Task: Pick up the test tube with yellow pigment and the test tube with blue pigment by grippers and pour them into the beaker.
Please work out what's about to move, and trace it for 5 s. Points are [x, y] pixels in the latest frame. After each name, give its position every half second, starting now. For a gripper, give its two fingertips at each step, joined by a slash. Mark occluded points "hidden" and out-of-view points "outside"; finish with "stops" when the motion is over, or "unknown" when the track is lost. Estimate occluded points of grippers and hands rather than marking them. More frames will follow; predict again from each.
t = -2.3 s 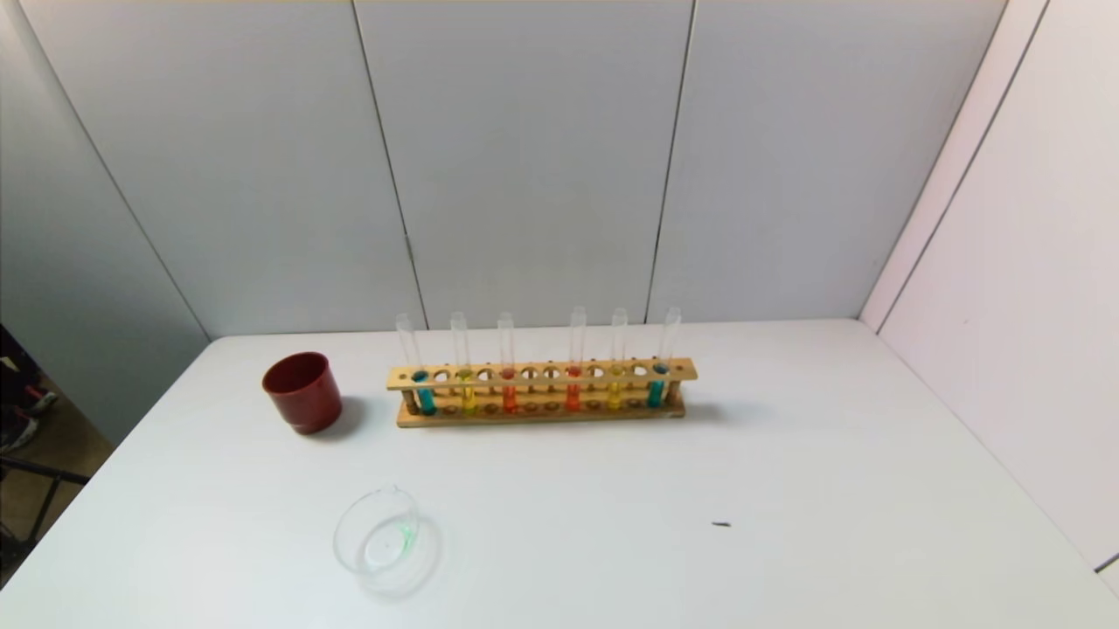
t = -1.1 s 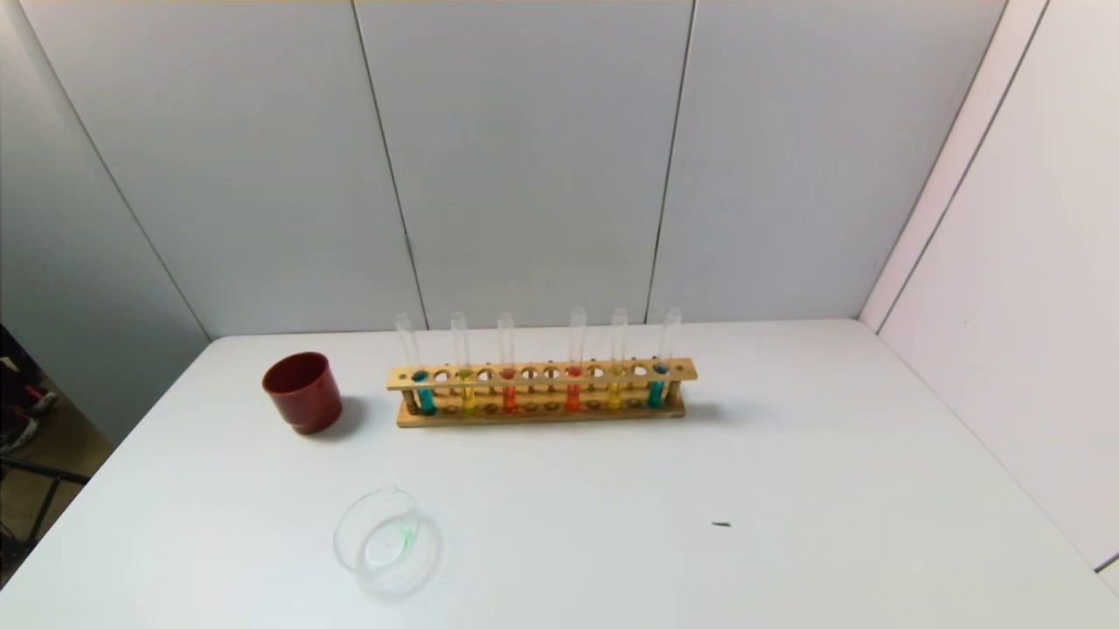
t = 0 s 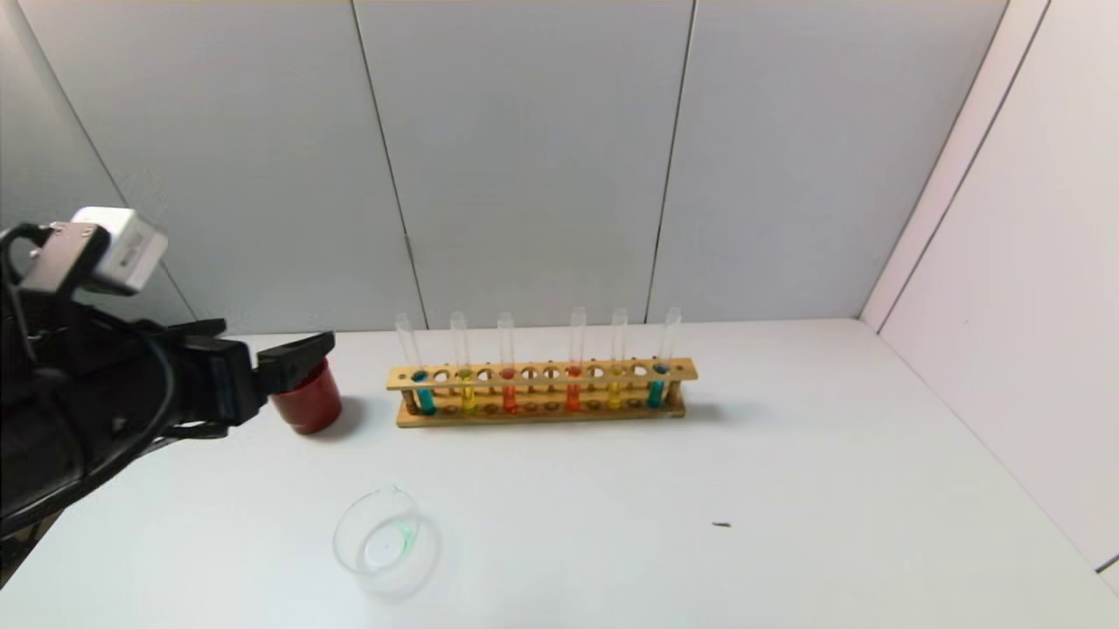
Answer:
test tube with blue liquid: [416, 365] [416, 365] [416, 365] [416, 365] [416, 365] [416, 365] [416, 365] [414, 358] [408, 335] [399, 303] [359, 268]
robot's left gripper: [236, 329]/[332, 338] [328, 344]/[412, 350] [356, 350]/[432, 356] [367, 350]/[437, 354] [377, 344]/[444, 348] [392, 347]/[433, 349] [412, 349]/[422, 349] [410, 340]/[421, 341] [408, 323]/[419, 324] [401, 287]/[413, 289] [370, 240]/[383, 242]

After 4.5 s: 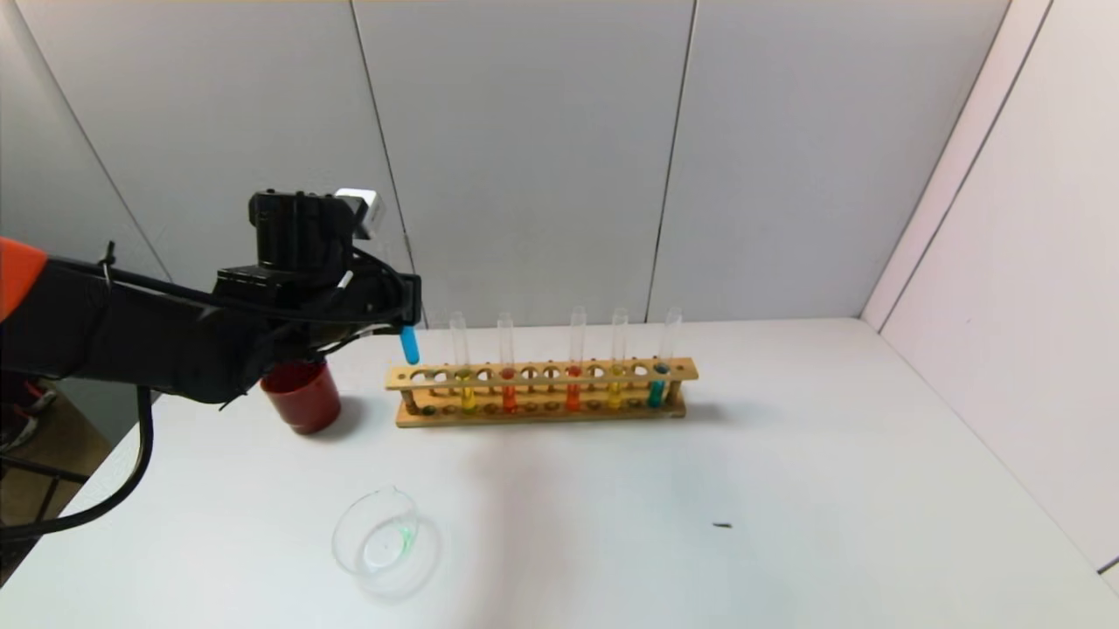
test tube with blue liquid: [399, 301] [356, 266] [288, 316] [254, 409] [246, 484] [248, 533] [256, 558] [259, 572] [256, 564] [253, 555] [249, 549]
robot's left gripper: [401, 284]/[412, 285] [366, 239]/[379, 241] [298, 288]/[314, 293] [271, 386]/[284, 396] [274, 477]/[283, 491] [295, 504]/[303, 518] [300, 546]/[305, 562] [307, 541]/[311, 557] [299, 530]/[302, 545] [295, 531]/[298, 547] [286, 532]/[287, 548]

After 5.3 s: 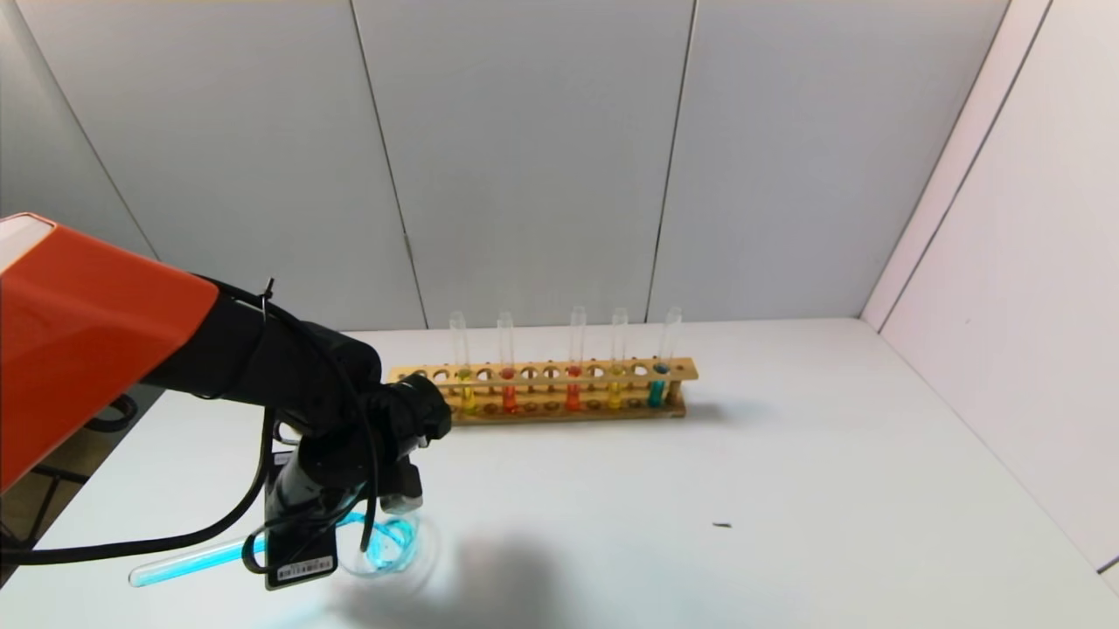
test tube with blue liquid: [247, 547] [244, 539] [242, 532] [244, 525] [246, 523] [250, 529] [255, 540] [245, 523] [248, 460] [257, 371] [271, 309]
robot's left gripper: [285, 533]/[286, 549] [283, 531]/[283, 547] [283, 527]/[282, 543] [287, 524]/[285, 540] [290, 526]/[288, 542] [294, 522]/[292, 539] [302, 526]/[304, 542] [289, 494]/[296, 509] [292, 427]/[304, 438] [278, 336]/[292, 341] [279, 280]/[292, 282]

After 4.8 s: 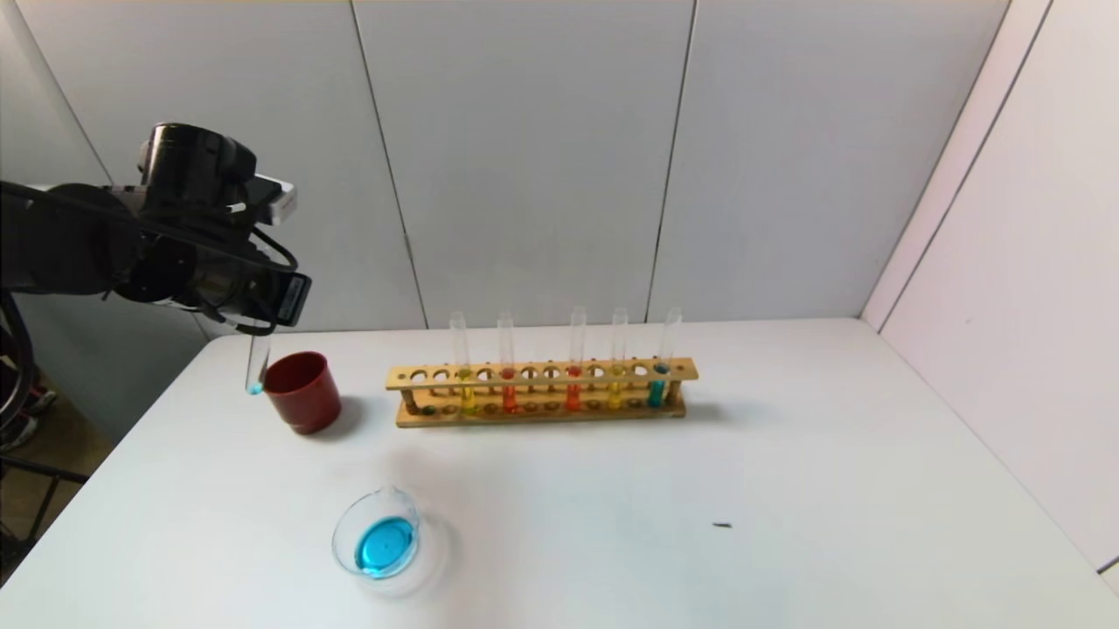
test tube with blue liquid: [264, 318] [280, 295] [290, 313] [297, 333] [300, 353] [304, 370] [308, 381] [310, 386] hidden hidden [310, 386]
robot's left gripper: [276, 296]/[289, 299] [286, 276]/[299, 277] [295, 294]/[307, 295] [298, 321]/[310, 322] [299, 347]/[311, 348] [284, 339]/[319, 342] [247, 314]/[330, 322] [272, 337]/[367, 349] [333, 366]/[431, 368] [383, 356]/[471, 356] [404, 335]/[482, 334]

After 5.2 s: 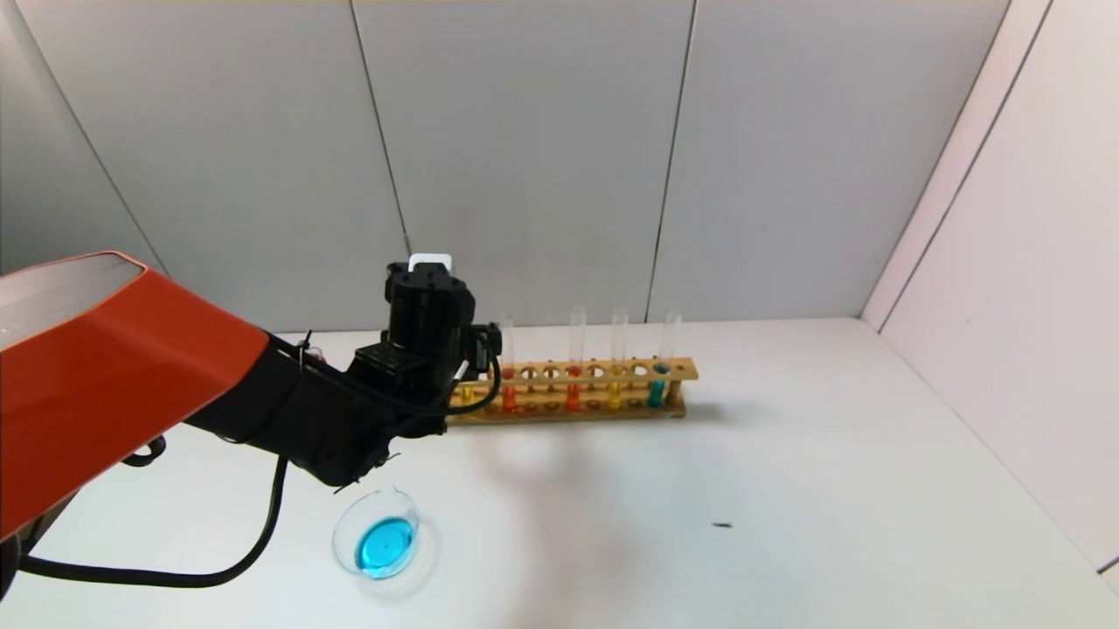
test tube with yellow liquid: [463, 363] [463, 363] [463, 363] [463, 363] [465, 363] [460, 331] [450, 303] [430, 282] [375, 314] [309, 377] [257, 433]
robot's left gripper: [416, 328]/[491, 328] [422, 326]/[494, 326] [422, 328]/[490, 329] [449, 332]/[470, 333] [456, 333]/[468, 333] [451, 306]/[464, 306] [444, 271]/[457, 272] [431, 243]/[445, 243] [375, 268]/[391, 270] [320, 339]/[337, 344] [283, 385]/[298, 394]

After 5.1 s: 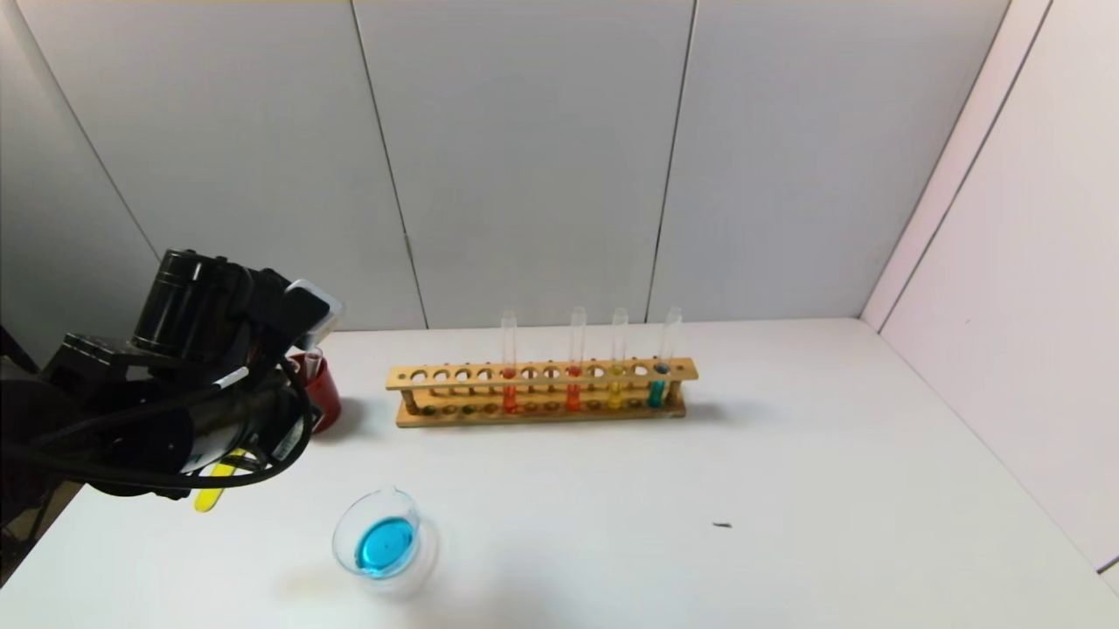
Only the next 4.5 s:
test tube with yellow liquid: [250, 440] [232, 452] [223, 483] [230, 511] [237, 532] [242, 532] [244, 534] [239, 534] [234, 527] [233, 516]
robot's left gripper: [280, 388]/[294, 397] [266, 407]/[279, 418] [265, 442]/[275, 454] [275, 476]/[283, 490] [294, 498]/[298, 513] [295, 501]/[298, 517] [305, 511]/[307, 527] [292, 512]/[293, 529] [292, 513]/[293, 529] [293, 500]/[292, 517]

